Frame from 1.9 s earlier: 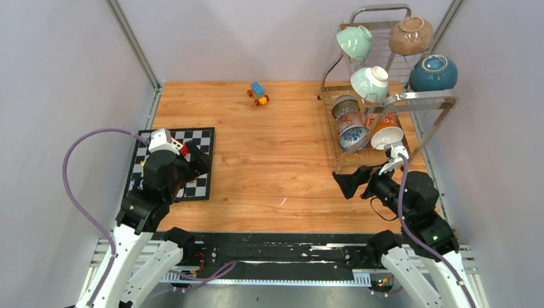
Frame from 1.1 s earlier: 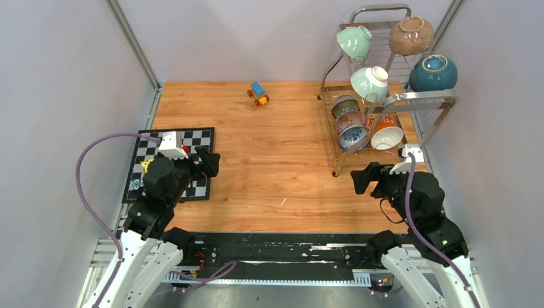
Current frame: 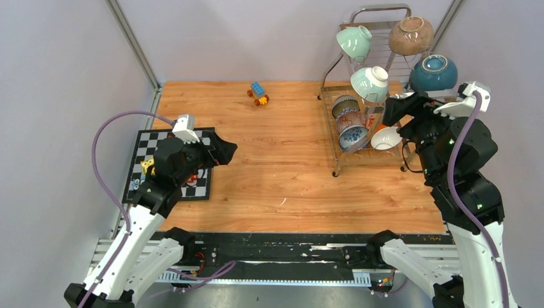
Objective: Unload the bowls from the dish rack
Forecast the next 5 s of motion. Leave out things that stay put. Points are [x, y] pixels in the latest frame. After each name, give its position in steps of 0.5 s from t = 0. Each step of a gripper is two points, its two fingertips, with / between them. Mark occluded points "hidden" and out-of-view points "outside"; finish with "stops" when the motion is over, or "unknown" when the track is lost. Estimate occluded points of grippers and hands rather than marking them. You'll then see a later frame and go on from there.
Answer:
metal dish rack: [384, 95] [384, 95] [384, 95] [384, 95] [383, 96] [382, 97] [378, 99] [371, 100] stops
mint green bowl: [354, 42] [354, 42] [354, 42] [354, 42] [353, 43] [352, 43] [349, 44] [343, 45] stops
pale green bowl with white foot: [370, 83] [370, 83] [370, 83] [370, 83] [368, 84] [366, 85] [357, 86] [345, 88] stops
brown bowl: [411, 36] [411, 36] [411, 36] [411, 36] [410, 37] [410, 38] [408, 41] [406, 46] stops
dark teal bowl: [434, 74] [434, 74] [434, 74] [433, 74] [432, 76] [430, 77] [424, 82] [414, 88] stops
blue and white patterned bowl: [354, 138] [354, 138] [354, 138] [353, 138] [352, 138] [350, 139] [344, 140] [335, 143] stops
orange bowl with white inside: [386, 135] [386, 135] [386, 135] [386, 135] [385, 136] [384, 137] [378, 140] [369, 145] stops
robot's left gripper: [215, 147]/[236, 145] [224, 152]/[243, 151] [220, 158]/[240, 157] [213, 161]/[234, 160] [211, 161]/[232, 160] [211, 160]/[232, 160] [211, 160]/[232, 160] [214, 160]/[234, 161] [224, 154]/[244, 156] [283, 155]/[302, 173] [315, 143]/[330, 161]
robot's right gripper: [389, 98]/[415, 107] [374, 130]/[394, 138] [350, 138]/[371, 143] [357, 129]/[367, 133] [353, 129]/[360, 131] [347, 133]/[354, 135] [334, 139]/[341, 140] [321, 150]/[322, 150] [317, 167]/[335, 165] [350, 178]/[368, 176] [364, 181]/[381, 183]

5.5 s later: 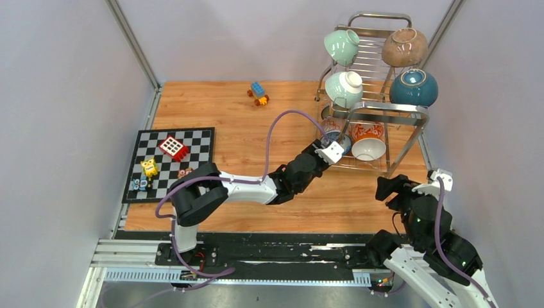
metal dish rack: [371, 101] [371, 101] [369, 102] [365, 103] [360, 104] [352, 105] [327, 108] [311, 111] [307, 114] stops
mint green bowl: [342, 46] [342, 46] [340, 47] [336, 48] [331, 50] [322, 51] [290, 57] [271, 62] [267, 65] stops
pale green bowl with white foot: [344, 88] [344, 88] [340, 89] [334, 91] [328, 92] [320, 94] [294, 102] [277, 108] [273, 112] stops
brown bowl: [405, 48] [405, 48] [403, 50] [400, 53] [396, 54] [387, 54] [355, 54] [336, 56] [332, 58] stops
dark teal bowl: [413, 89] [413, 89] [410, 91] [404, 95] [399, 97] [391, 97] [364, 97] [348, 100] [344, 103] stops
blue and white patterned bowl: [335, 144] [334, 144] [332, 144] [328, 146] [323, 147] [318, 148] [297, 153] [284, 158] [281, 161] stops
orange bowl with white inside: [368, 146] [367, 146] [365, 148] [361, 150] [356, 152] [350, 153] [331, 155] [318, 157] [315, 160] stops
robot's left gripper: [321, 142]/[330, 150] [324, 147]/[327, 149] [322, 148]/[325, 150] [313, 150]/[315, 152] [309, 151]/[312, 153] [302, 154]/[305, 156] [284, 163]/[287, 165] [266, 172]/[269, 174] [252, 172]/[266, 180] [233, 170]/[259, 180] [204, 162]/[232, 165]
robot's right gripper: [380, 177]/[399, 183] [386, 171]/[408, 180] [387, 165]/[408, 177] [387, 161]/[406, 173] [379, 157]/[388, 162] [371, 157]/[380, 161] [350, 157]/[360, 159] [331, 164]/[341, 163] [330, 171]/[345, 170] [333, 175]/[358, 170] [347, 176]/[371, 172]

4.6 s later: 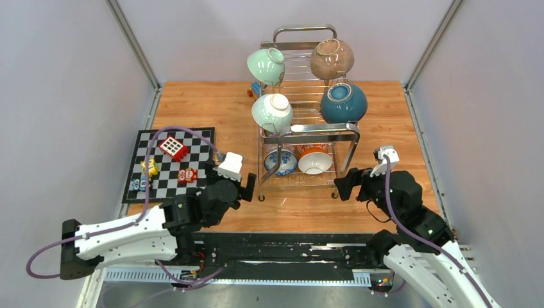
robot's left gripper: [225, 168]/[252, 176] [202, 157]/[231, 159] [216, 106]/[237, 99] [241, 84]/[242, 71] [247, 72]/[245, 62] [252, 74]/[249, 65] [257, 73]/[254, 67] [261, 70]/[259, 66] [264, 68]/[262, 66] [265, 65]/[264, 65] [265, 58]/[265, 58]
robot's right gripper: [336, 179]/[360, 174] [351, 171]/[375, 168] [350, 146]/[371, 145] [345, 160]/[364, 154] [339, 169]/[357, 163] [338, 168]/[357, 162] [338, 170]/[356, 165] stops

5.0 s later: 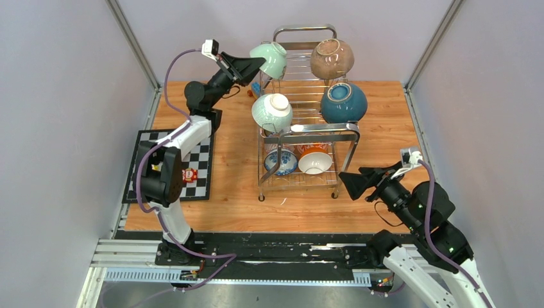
mint green bowl: [269, 60] [259, 60] [247, 63] [235, 75] [223, 113] [212, 151] [213, 177] [227, 191] [243, 207] [264, 223] [274, 230]
robot's left gripper: [265, 59]/[265, 59] [266, 50]/[266, 49] [258, 39]/[257, 39] [239, 97]/[239, 98] [218, 146]/[219, 147] [217, 166]/[218, 167] [219, 185]/[220, 185] [236, 200]/[237, 201] [255, 222]/[256, 224] [272, 241]/[273, 242] [278, 248]/[278, 249]
robot's right gripper: [341, 172]/[359, 167] [341, 172]/[360, 168] [345, 172]/[365, 165] [347, 178]/[367, 166] [343, 185]/[361, 174] [337, 193]/[354, 182] [326, 203]/[342, 195] [321, 208]/[336, 203] [321, 211]/[335, 207] [315, 220]/[329, 214] [304, 225]/[318, 216]

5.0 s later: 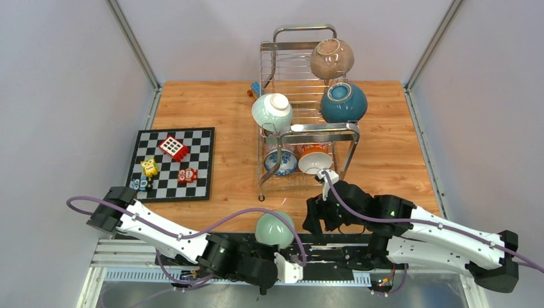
mint green bowl: [275, 230] [281, 238] [286, 243] [294, 243] [313, 240] [331, 232] [348, 206] [366, 181] [380, 148] [382, 132] [376, 126]
robot's left gripper: [278, 247]/[278, 249] [281, 255]/[281, 256] [286, 261]/[285, 262] [288, 262]/[287, 263] [284, 238]/[286, 269] [265, 219]/[279, 248] [259, 214]/[277, 240] [253, 210]/[273, 233] [231, 198]/[255, 214] [225, 195]/[249, 209] [233, 200]/[258, 215]
robot's right gripper: [304, 225]/[319, 217] [298, 229]/[312, 221] [299, 237]/[308, 231] [302, 235]/[302, 235] [320, 235]/[321, 235] [351, 223]/[351, 223] [371, 204]/[371, 204] [386, 192]/[386, 193] [395, 158]/[395, 159] [393, 141]/[393, 142] [386, 137]/[386, 137]

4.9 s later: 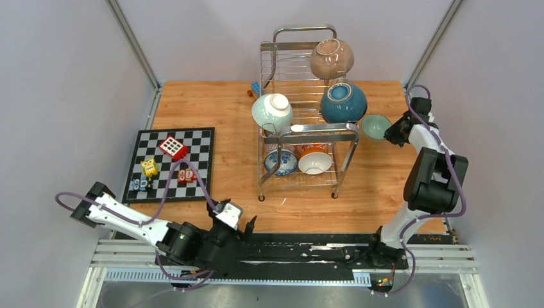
robot's left gripper: [232, 199]/[256, 214] [240, 207]/[264, 223] [247, 210]/[270, 227] [249, 211]/[272, 228] [249, 210]/[272, 226] [249, 200]/[275, 216] [234, 182]/[260, 193] [223, 153]/[249, 163] [224, 110]/[241, 109] [245, 117]/[241, 109] [252, 115]/[245, 109]
robot's right gripper: [386, 137]/[386, 137] [386, 132]/[386, 132] [385, 133]/[385, 133] [383, 131]/[386, 134] [384, 120]/[394, 131] [395, 79]/[408, 94] [378, 123]/[396, 135] [371, 174]/[388, 175] [357, 193]/[374, 195] [354, 194]/[370, 196] [353, 193]/[369, 195]

